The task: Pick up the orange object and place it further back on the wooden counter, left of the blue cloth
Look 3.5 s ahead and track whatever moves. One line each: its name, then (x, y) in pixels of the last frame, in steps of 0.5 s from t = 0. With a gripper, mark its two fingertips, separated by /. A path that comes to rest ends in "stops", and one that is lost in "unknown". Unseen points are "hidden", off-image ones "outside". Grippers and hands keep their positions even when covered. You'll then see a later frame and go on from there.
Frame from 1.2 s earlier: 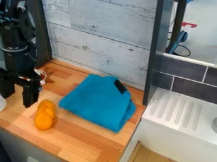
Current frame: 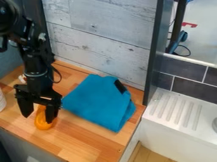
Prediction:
orange toy croissant: (45, 115) (38, 111) (32, 107) (25, 100) (29, 89) (44, 89) (47, 90) (44, 91)
black robot gripper: (26, 117)/(49, 123) (21, 116)/(43, 122) (16, 115)/(37, 122) (11, 111)/(31, 118) (15, 99)/(32, 106) (31, 97)/(45, 104) (34, 98)/(46, 105) (28, 96)/(41, 103)

